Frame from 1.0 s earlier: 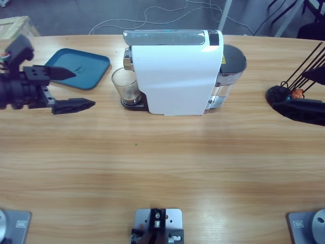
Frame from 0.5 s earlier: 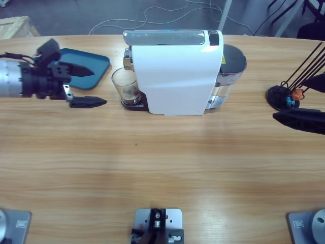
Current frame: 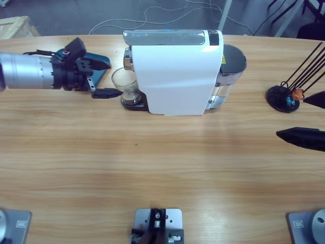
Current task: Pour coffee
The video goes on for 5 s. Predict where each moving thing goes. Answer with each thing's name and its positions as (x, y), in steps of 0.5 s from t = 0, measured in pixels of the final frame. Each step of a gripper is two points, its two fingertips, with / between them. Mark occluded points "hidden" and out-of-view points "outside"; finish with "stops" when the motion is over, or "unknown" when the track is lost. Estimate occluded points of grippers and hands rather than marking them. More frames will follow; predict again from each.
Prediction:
clear glass cup with coffee: (126, 86) (126, 86) (126, 86) (119, 83) (84, 70) (48, 56) (63, 58) (68, 58) stops
left gripper: (111, 67)/(123, 93) (119, 67)/(131, 93) (125, 67)/(136, 93) (120, 67)/(130, 88) (88, 58)/(94, 70) (55, 49)/(58, 53) (70, 51)/(74, 55) (74, 51)/(79, 55) (63, 42)/(73, 46) (45, 31)/(59, 34) outside
right gripper: (303, 100)/(276, 133) (304, 103)/(277, 135) (304, 103)/(278, 136) (306, 103)/(279, 136) (307, 103)/(280, 136) (308, 104)/(281, 136) (296, 102)/(268, 133) (297, 108)/(270, 139) (309, 105)/(282, 137) (323, 101)/(296, 133) outside

